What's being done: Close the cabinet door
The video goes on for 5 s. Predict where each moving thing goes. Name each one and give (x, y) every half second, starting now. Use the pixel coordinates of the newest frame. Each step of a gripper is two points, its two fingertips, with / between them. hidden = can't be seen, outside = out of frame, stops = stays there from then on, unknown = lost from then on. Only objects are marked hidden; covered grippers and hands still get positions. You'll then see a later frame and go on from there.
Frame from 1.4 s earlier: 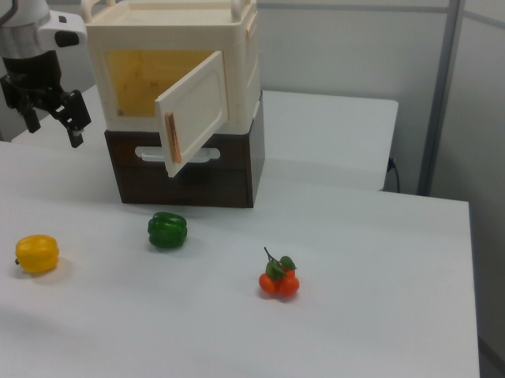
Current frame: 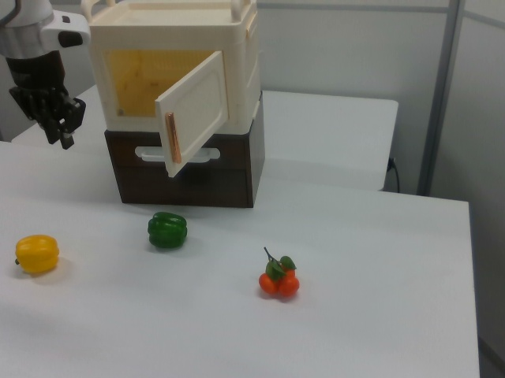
cream cabinet door with copper handle: (193, 113) (193, 113) (193, 113) (191, 112) (183, 110) (176, 108) (167, 95) (166, 87) stops
black robot gripper: (53, 143)/(67, 147) (110, 140)/(120, 144) (167, 138)/(174, 141) (198, 135)/(202, 137) (183, 130)/(187, 132) (169, 126)/(173, 128) (147, 114)/(151, 115) (136, 101)/(140, 103) (132, 95)/(136, 96) (132, 97)/(136, 99) (92, 118)/(104, 123)

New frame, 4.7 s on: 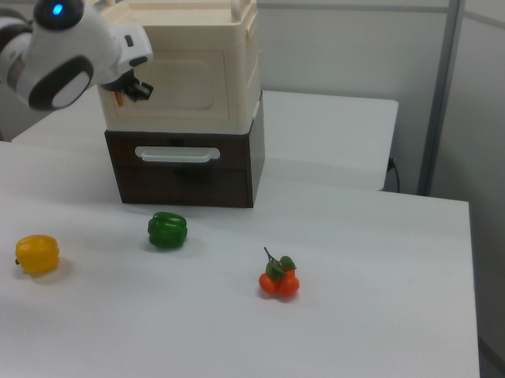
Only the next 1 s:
black robot gripper: (132, 98)/(136, 100) (63, 132)/(81, 140) (10, 130)/(36, 144)

